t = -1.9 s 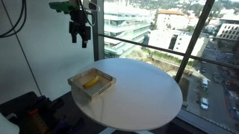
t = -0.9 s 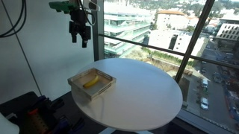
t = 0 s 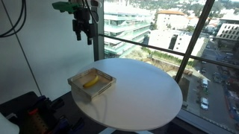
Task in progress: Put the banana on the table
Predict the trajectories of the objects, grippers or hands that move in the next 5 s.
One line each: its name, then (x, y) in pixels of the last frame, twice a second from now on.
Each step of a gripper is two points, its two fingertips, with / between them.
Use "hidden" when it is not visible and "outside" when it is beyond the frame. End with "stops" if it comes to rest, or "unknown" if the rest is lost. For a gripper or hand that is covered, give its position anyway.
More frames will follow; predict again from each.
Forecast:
gripper: (89, 45)/(80, 41) (95, 41)/(84, 38) (98, 41)/(88, 38) (100, 43)/(90, 40) (101, 45)/(90, 42) (101, 48)/(91, 45) (101, 51)/(91, 48) (101, 55)/(91, 52) (102, 58)/(92, 56) (102, 60)/(92, 58) (102, 60)/(92, 58)

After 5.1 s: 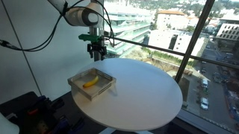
gripper: (102, 60)/(92, 58) (102, 59)/(92, 57) (101, 59)/(92, 57) (100, 61)/(91, 58) (100, 62)/(93, 59) (100, 63)/(94, 60) (100, 65)/(94, 62) (100, 68)/(94, 65) (100, 70)/(93, 67) (99, 71)/(93, 68) (98, 73)/(92, 70)

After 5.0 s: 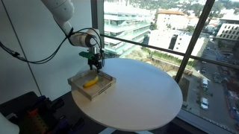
gripper: (98, 73)/(92, 70) (98, 74)/(92, 71) (98, 74)/(92, 71) (98, 74)/(92, 71) (97, 75)/(91, 72) (96, 76)/(90, 74) (96, 78)/(89, 75) (97, 80)/(91, 77) stops

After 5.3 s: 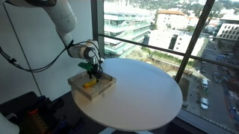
yellow banana: (91, 82) (91, 82) (91, 83) (91, 83) (91, 83) (92, 82) (92, 81) (91, 78) (90, 76) (90, 73) (91, 73)
gripper: (97, 82)/(91, 79) (97, 83)/(91, 79) (96, 83)/(92, 81) (96, 83)/(93, 82) (96, 83)/(93, 82) (96, 82)/(93, 81) (96, 80)/(93, 79) (95, 78)/(93, 77) (94, 76)/(92, 74) (94, 74)/(91, 72) (95, 73)/(93, 72)

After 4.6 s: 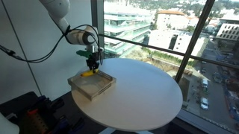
yellow banana: (90, 73) (91, 73) (94, 75) (97, 75) (99, 77) (102, 79) (104, 82) (107, 83) (111, 85) (113, 88) (114, 91)
gripper: (94, 73)/(91, 72) (96, 74)/(93, 72) (99, 75)/(96, 73) (101, 76)/(99, 74) (104, 77)/(101, 76) (106, 80)/(103, 79) (109, 83)/(106, 81) (111, 84)/(109, 82) (115, 86)/(112, 83) (118, 89)/(116, 86) (118, 92)/(116, 89)

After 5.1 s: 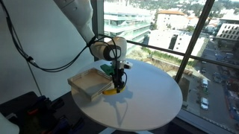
yellow banana: (114, 91) (117, 95) (120, 99) (121, 108) stops
gripper: (118, 93)/(116, 90) (117, 94)/(115, 92) (118, 95)/(114, 90) (119, 95)/(114, 89) (118, 94)/(113, 88) (116, 91)/(110, 85) (115, 87)/(110, 82) (116, 81)/(110, 77) (114, 76)/(108, 71) (111, 72)/(105, 68) (108, 69)/(102, 65)

